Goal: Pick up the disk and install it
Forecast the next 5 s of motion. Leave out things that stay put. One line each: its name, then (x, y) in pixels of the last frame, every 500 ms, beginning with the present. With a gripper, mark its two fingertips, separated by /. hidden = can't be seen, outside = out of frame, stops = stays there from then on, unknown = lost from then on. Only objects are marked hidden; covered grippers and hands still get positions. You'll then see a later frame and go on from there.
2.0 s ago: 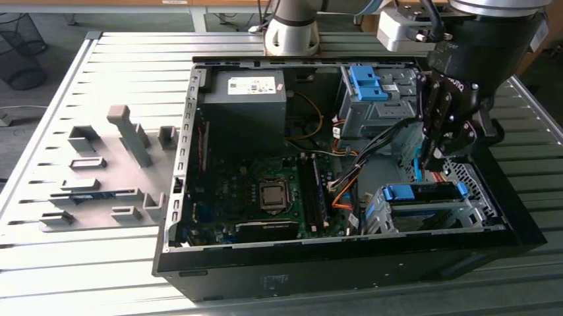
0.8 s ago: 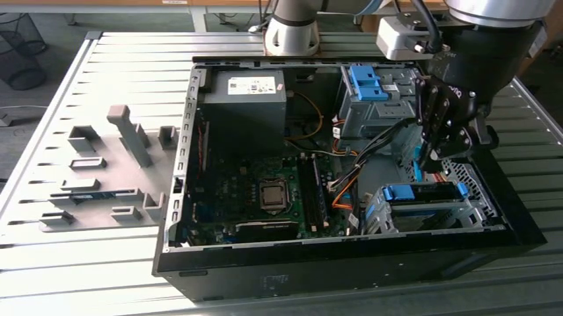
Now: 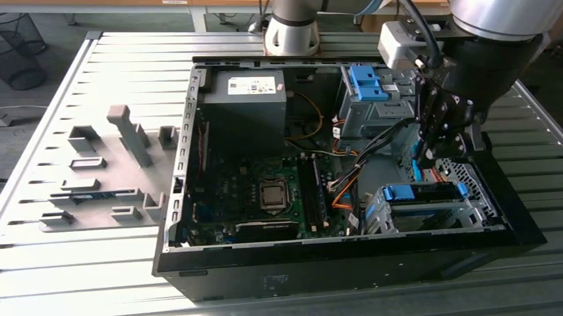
gripper: (425, 158)/(427, 161) (427, 163)/(428, 166) (424, 162)/(426, 166) (424, 165)/(426, 169) (424, 169)/(426, 173) (424, 170)/(426, 173) (424, 169)/(425, 172) (423, 169)/(425, 173) (423, 169)/(424, 173) (424, 172)/(425, 176) (425, 174)/(426, 178)

